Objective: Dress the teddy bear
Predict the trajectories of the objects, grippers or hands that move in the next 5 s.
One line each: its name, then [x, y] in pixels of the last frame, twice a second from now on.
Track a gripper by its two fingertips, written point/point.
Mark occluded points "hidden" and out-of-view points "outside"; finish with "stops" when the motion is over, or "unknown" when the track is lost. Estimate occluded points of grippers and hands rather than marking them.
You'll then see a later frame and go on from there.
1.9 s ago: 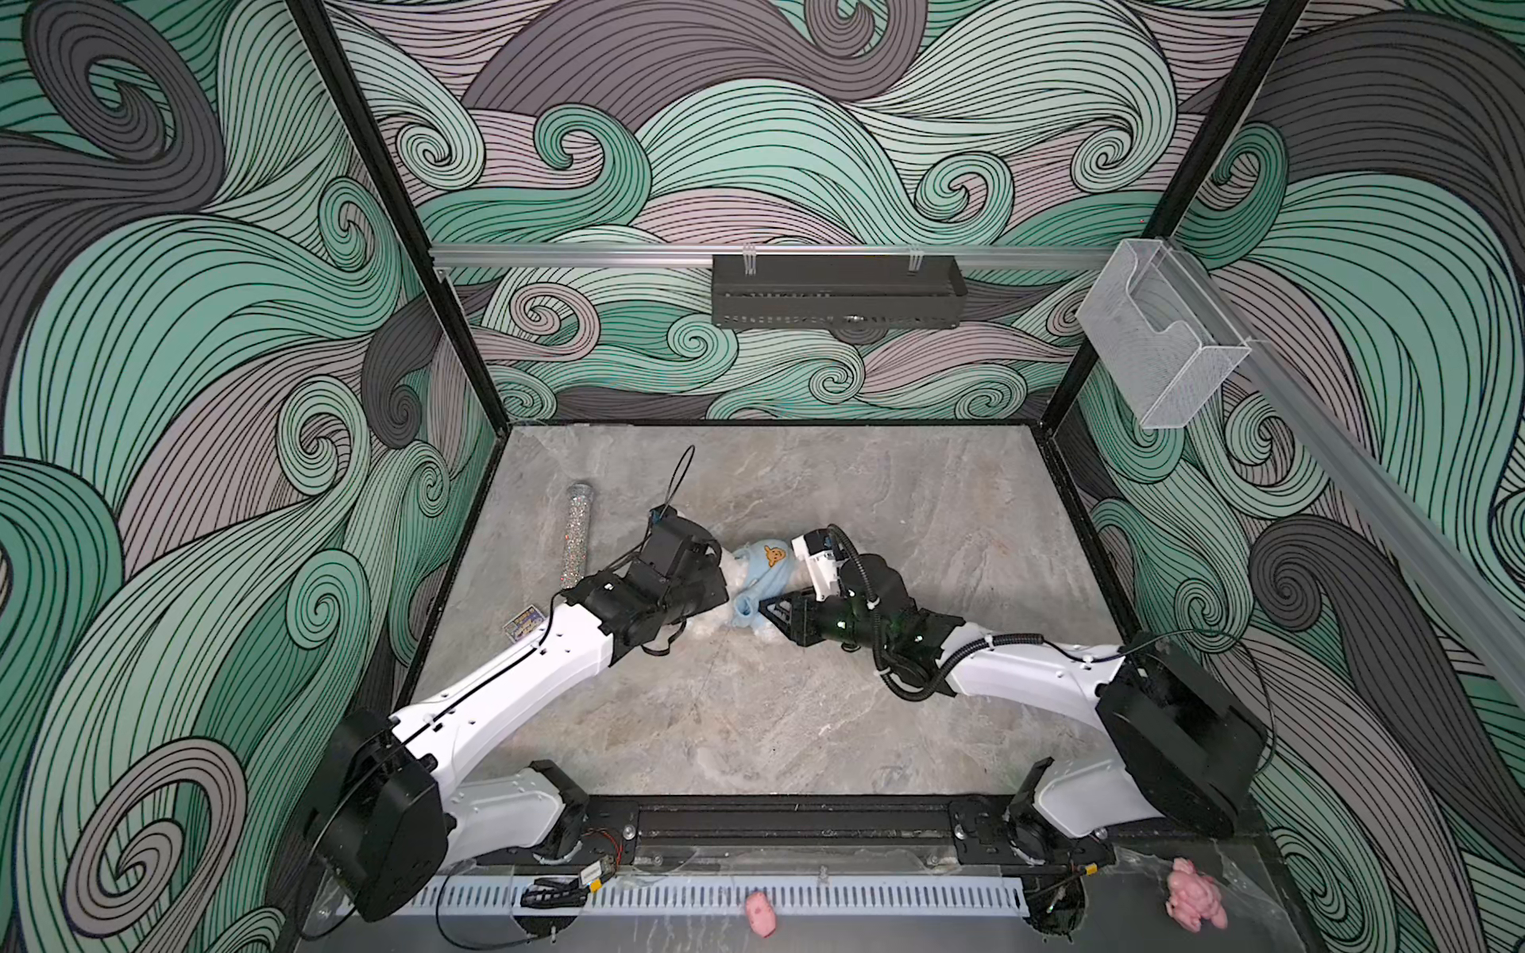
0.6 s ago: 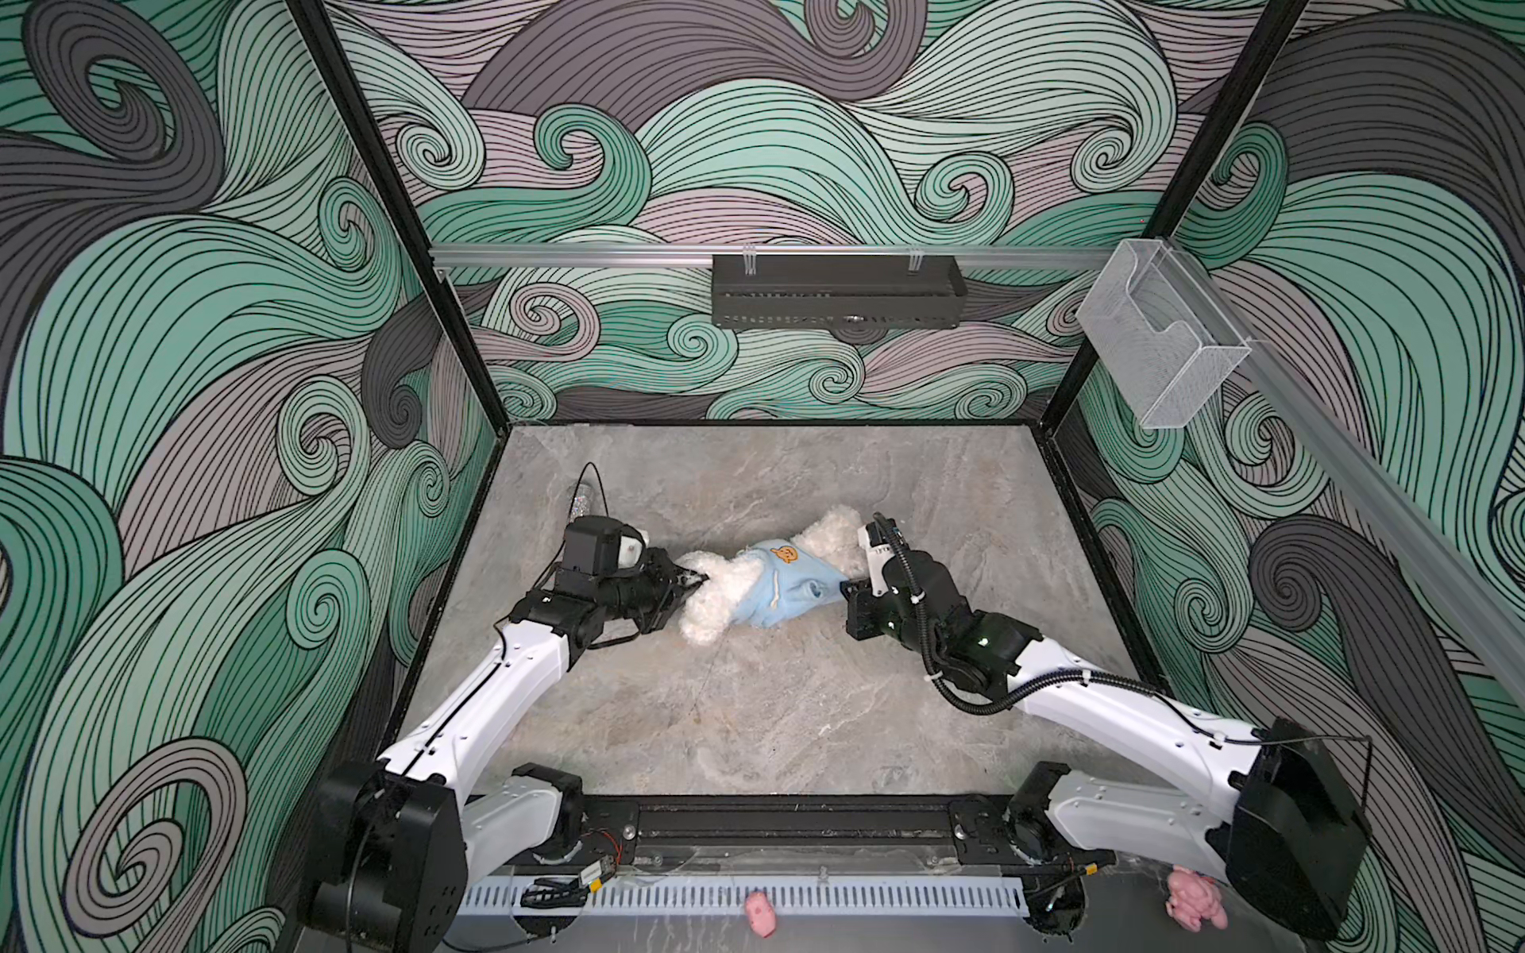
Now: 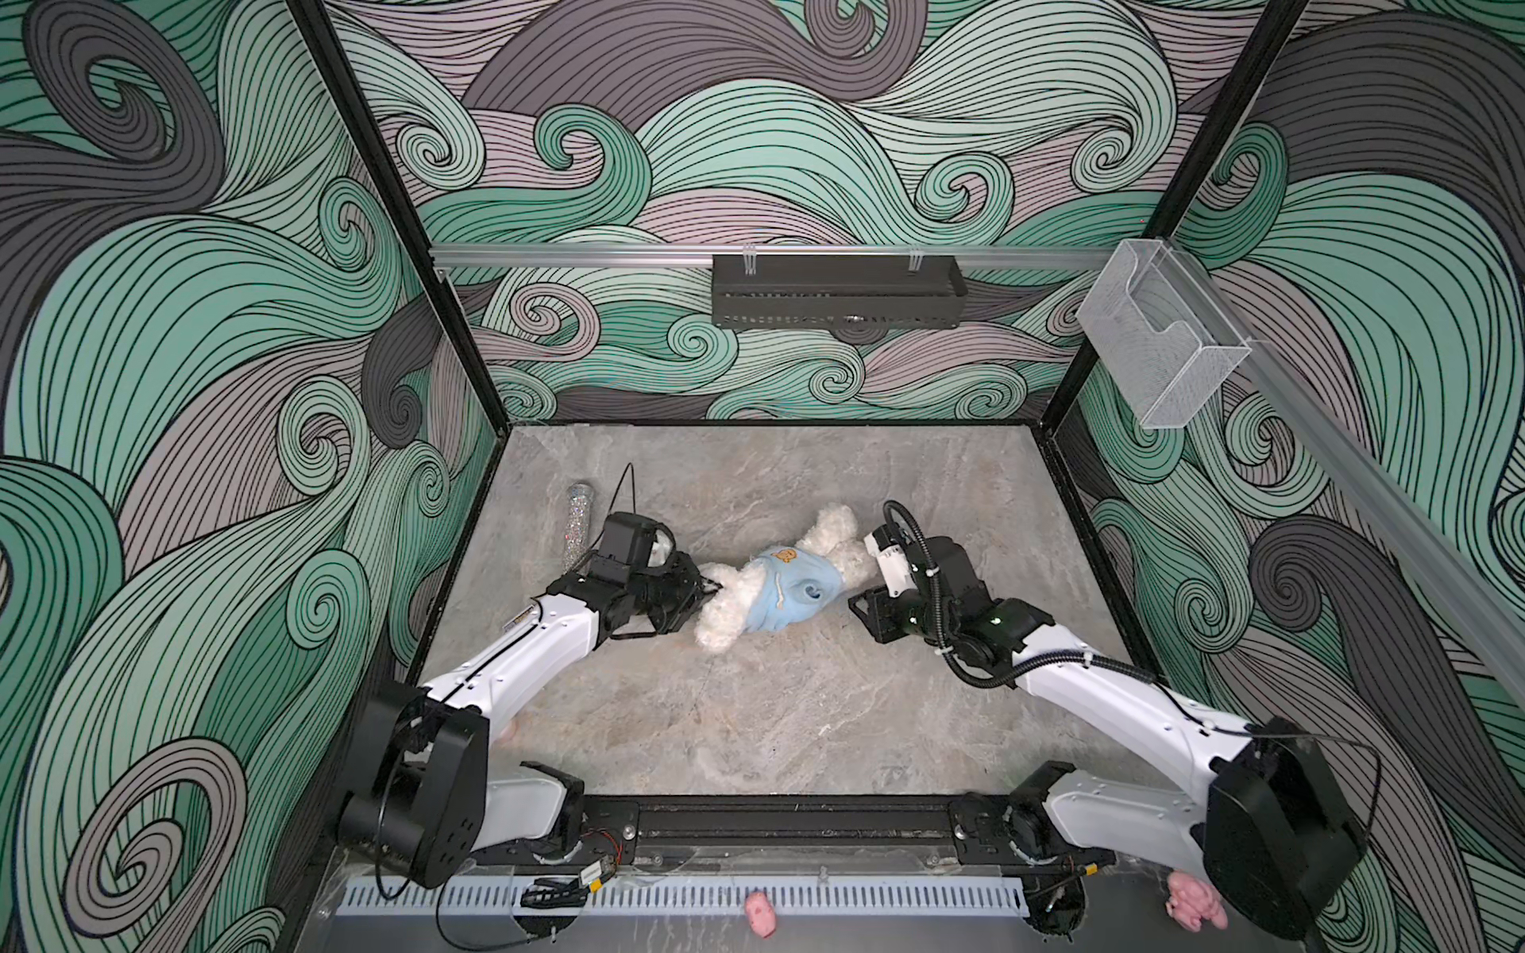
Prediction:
white teddy bear: [782, 584] [805, 615] [770, 616] [764, 621] [762, 624] [764, 624] [766, 624] [769, 628] [775, 631] stops
light blue shirt: [791, 588] [815, 619] [785, 621] stops
robot's left gripper: [719, 595]/[721, 592] [744, 612]/[760, 603] [693, 582]/[738, 580] [665, 601]/[723, 601] [645, 585]/[704, 587] [759, 601]/[773, 607] [762, 620]/[774, 625] [777, 627]/[778, 627] [778, 629]/[779, 629] [760, 629]/[761, 629] [740, 601]/[774, 608]
robot's right gripper: [848, 604]/[863, 599] [837, 605]/[852, 601] [832, 622]/[846, 620] [830, 626]/[847, 623] [828, 646]/[850, 643] [834, 645]/[856, 643] [835, 646]/[857, 643] [837, 657]/[867, 650] [849, 663]/[855, 662] [865, 654]/[868, 654] [852, 654]/[857, 655]

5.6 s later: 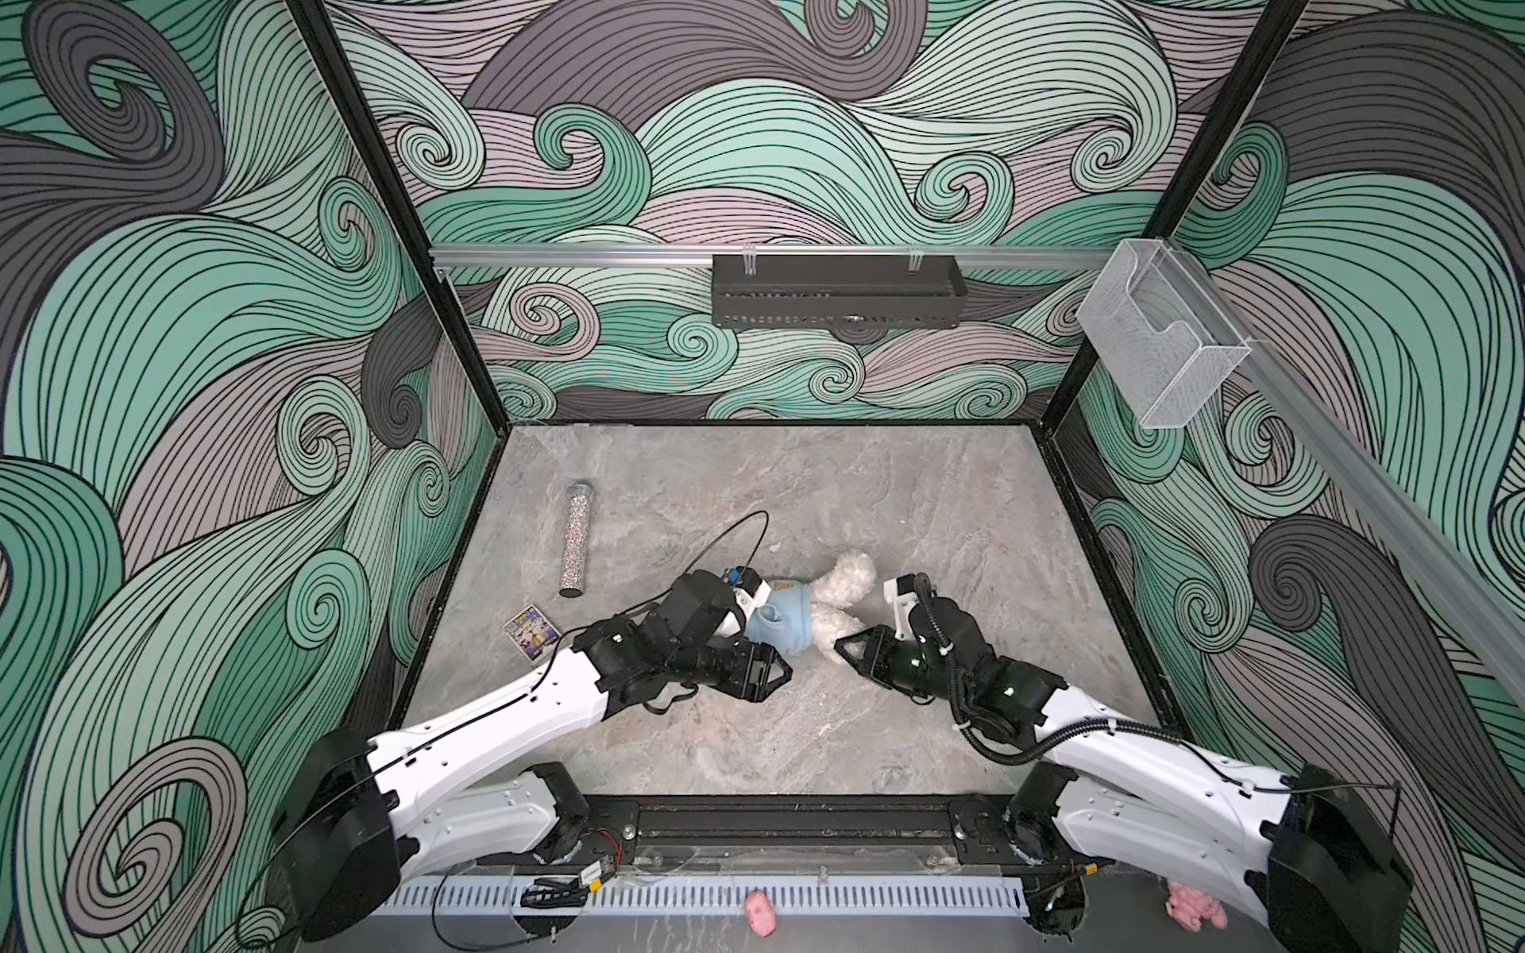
white teddy bear: [782, 619] [792, 599] [802, 578] [788, 572] [786, 572] [787, 572] [793, 574] [797, 578] [794, 574] [801, 568] [823, 569]
light blue shirt: [777, 619] [787, 596] [797, 573] [785, 574] [785, 576] [788, 577] [796, 580] [802, 582] [803, 581] [811, 578] [824, 581]
robot's left gripper: [756, 661]/[789, 672] [752, 607]/[772, 608] [741, 608]/[771, 613] [760, 623]/[786, 626] [744, 609]/[769, 602] [776, 614]/[787, 610] [787, 608]/[788, 607] [769, 605]/[770, 605] [789, 629]/[790, 629] [781, 642]/[799, 638] [779, 584]/[790, 586]
robot's right gripper: [837, 646]/[841, 648] [795, 690]/[807, 687] [805, 637]/[832, 624] [791, 604]/[815, 591] [776, 616]/[801, 610] [781, 626]/[800, 626] [803, 622]/[805, 623] [831, 622]/[832, 623] [824, 617]/[825, 618] [826, 608]/[827, 608] [831, 627]/[832, 627]

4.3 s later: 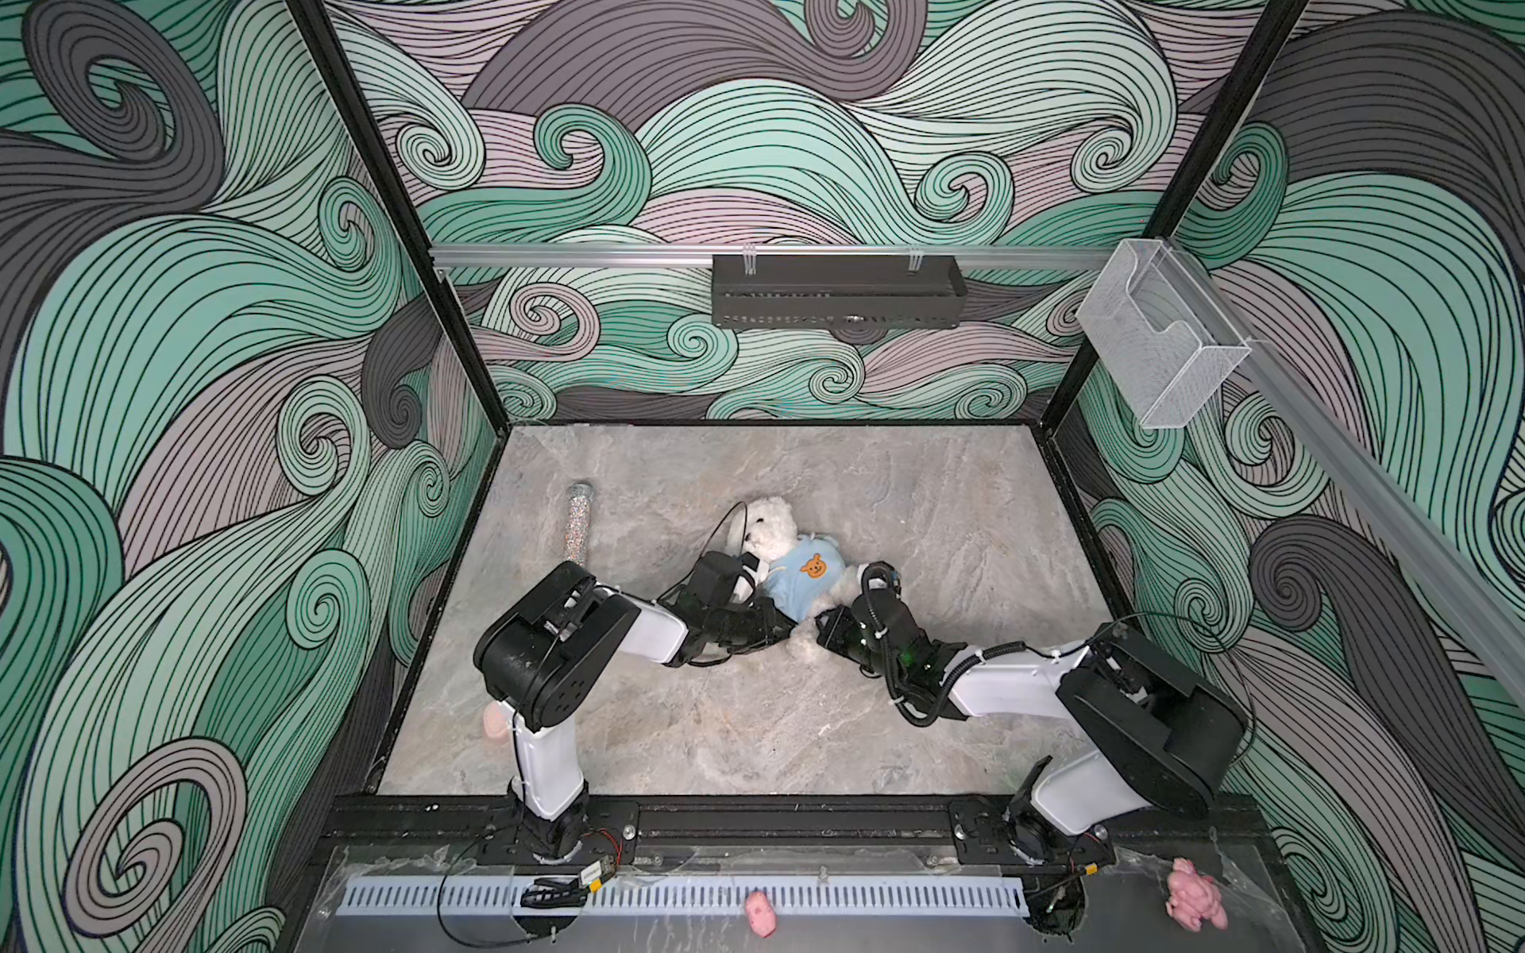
white teddy bear: [791, 567] [813, 569] [823, 572] [829, 577] [836, 582] [840, 581] [843, 577] [842, 578] [822, 565] [815, 572] [805, 585]
light blue shirt: [805, 577] [818, 580] [825, 588] [828, 588] [830, 588] [835, 586] [841, 581] [844, 583] [815, 572] [811, 578] [809, 588]
robot's left gripper: [794, 634]/[799, 632] [766, 619]/[781, 620] [769, 581]/[791, 585] [737, 541]/[784, 548] [766, 538]/[811, 542] [794, 548]/[797, 548] [782, 555]/[784, 555] [778, 560]/[780, 560] [759, 551]/[761, 551] [755, 550]/[758, 549] [711, 547]/[750, 548]
robot's right gripper: [818, 615]/[819, 616] [830, 615]/[831, 615] [847, 636]/[851, 636] [863, 612]/[894, 608] [823, 641]/[851, 636] [834, 621]/[841, 620] [879, 611]/[879, 611] [891, 618]/[891, 618] [865, 577]/[897, 572] [834, 586]/[858, 585] [839, 599]/[842, 599]

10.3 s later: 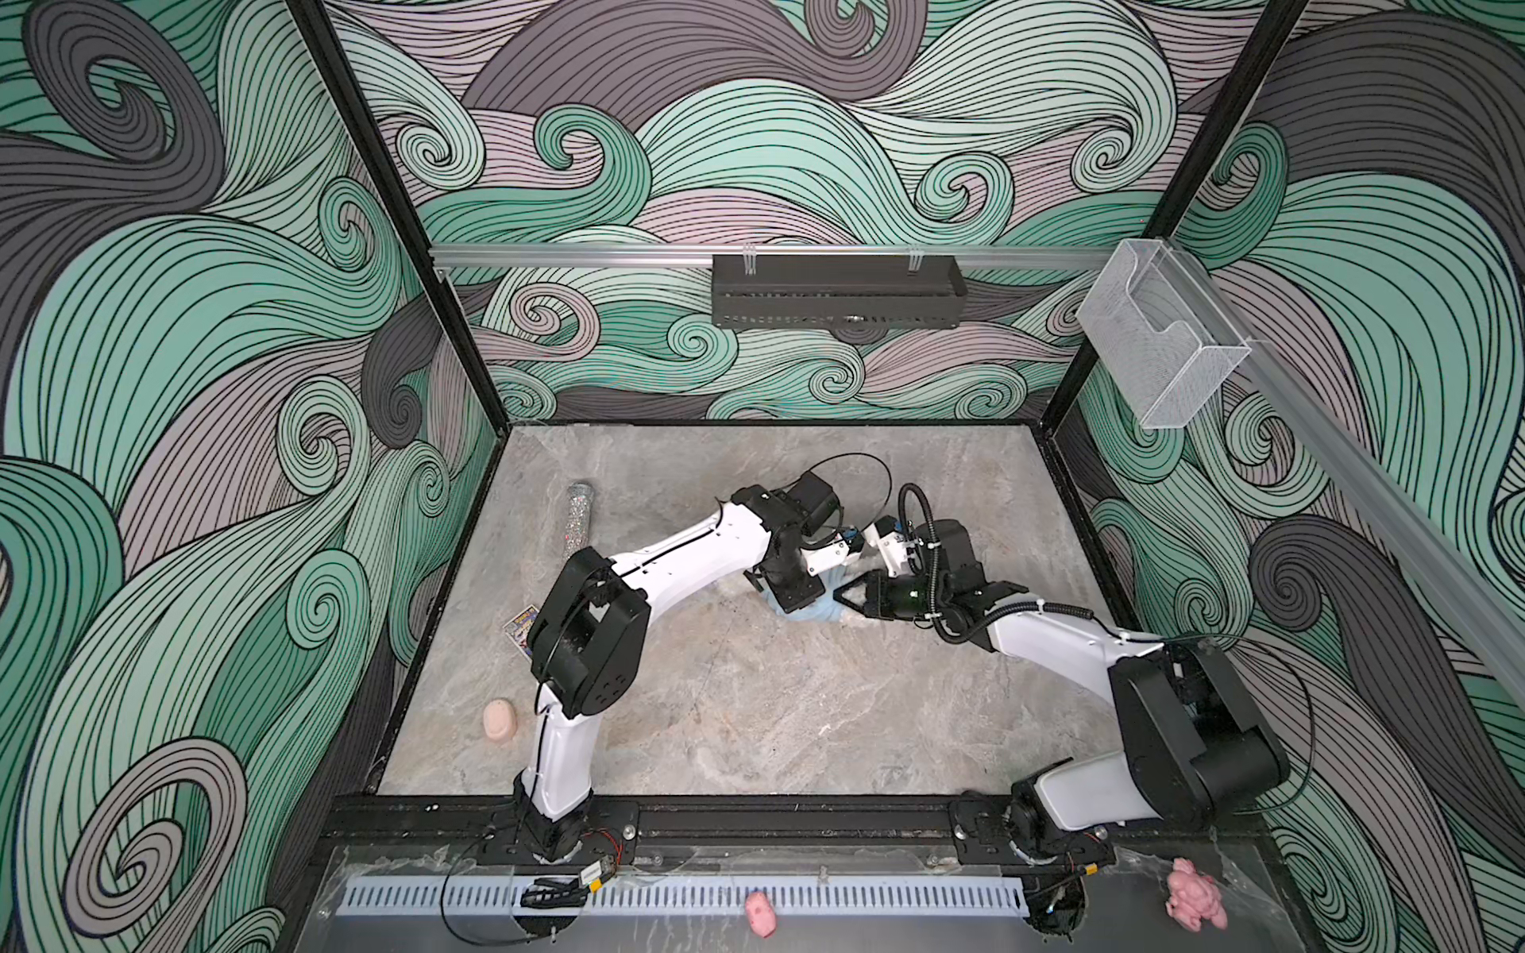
white teddy bear: [820, 581] [815, 579] [815, 577] [815, 577] [813, 574] [807, 579] [804, 583] [802, 587] [796, 593] [798, 601] [801, 609]
robot's right gripper: [836, 595]/[838, 595] [833, 588]/[836, 589] [830, 586]/[832, 587] [832, 585]/[834, 586] [836, 590]/[839, 590] [842, 604]/[845, 603] [845, 587]/[869, 577] [808, 611]/[833, 591] [807, 626]/[823, 617] [816, 612]/[816, 612] [833, 609]/[833, 608]

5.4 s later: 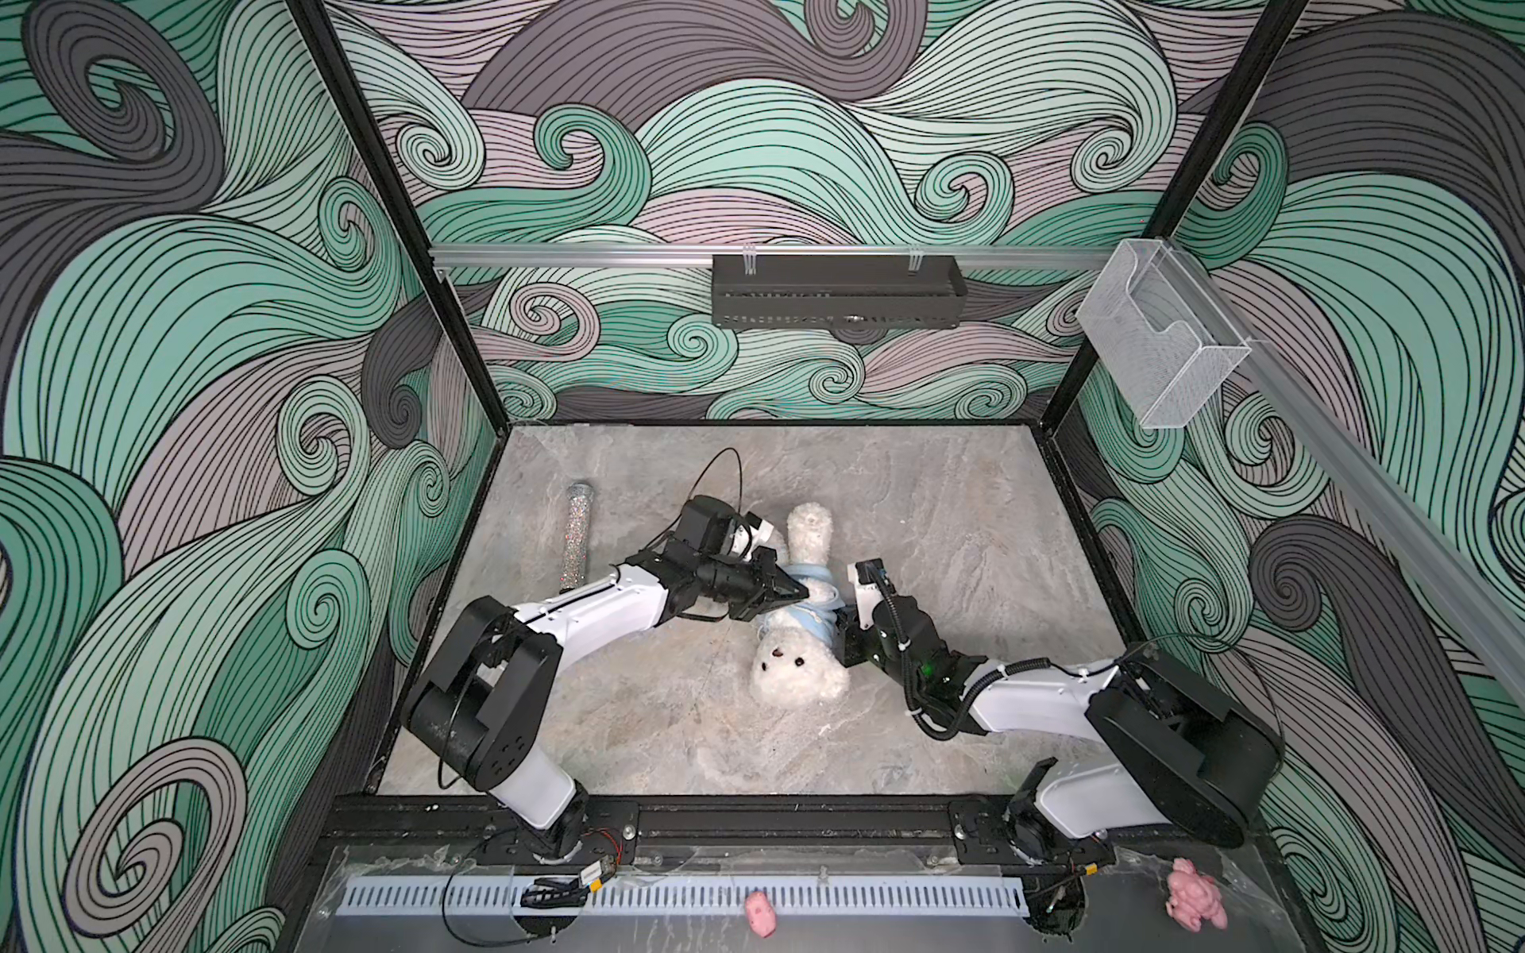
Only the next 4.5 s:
robot's left gripper: [805, 595]/[806, 594] [805, 586]/[805, 586] [799, 598]/[800, 598] [766, 601]/[792, 611] [790, 569]/[821, 600] [814, 572]/[832, 591] [820, 562]/[836, 580] [806, 561]/[826, 587] [773, 569]/[812, 610] [704, 620]/[754, 605]
robot's right gripper: [834, 610]/[835, 610] [818, 601]/[845, 584] [805, 601]/[811, 595] [826, 598]/[826, 597] [819, 581]/[819, 581] [819, 570]/[819, 570] [839, 557]/[839, 557] [844, 571]/[844, 572] [850, 644]/[858, 646] [838, 579]/[855, 578]

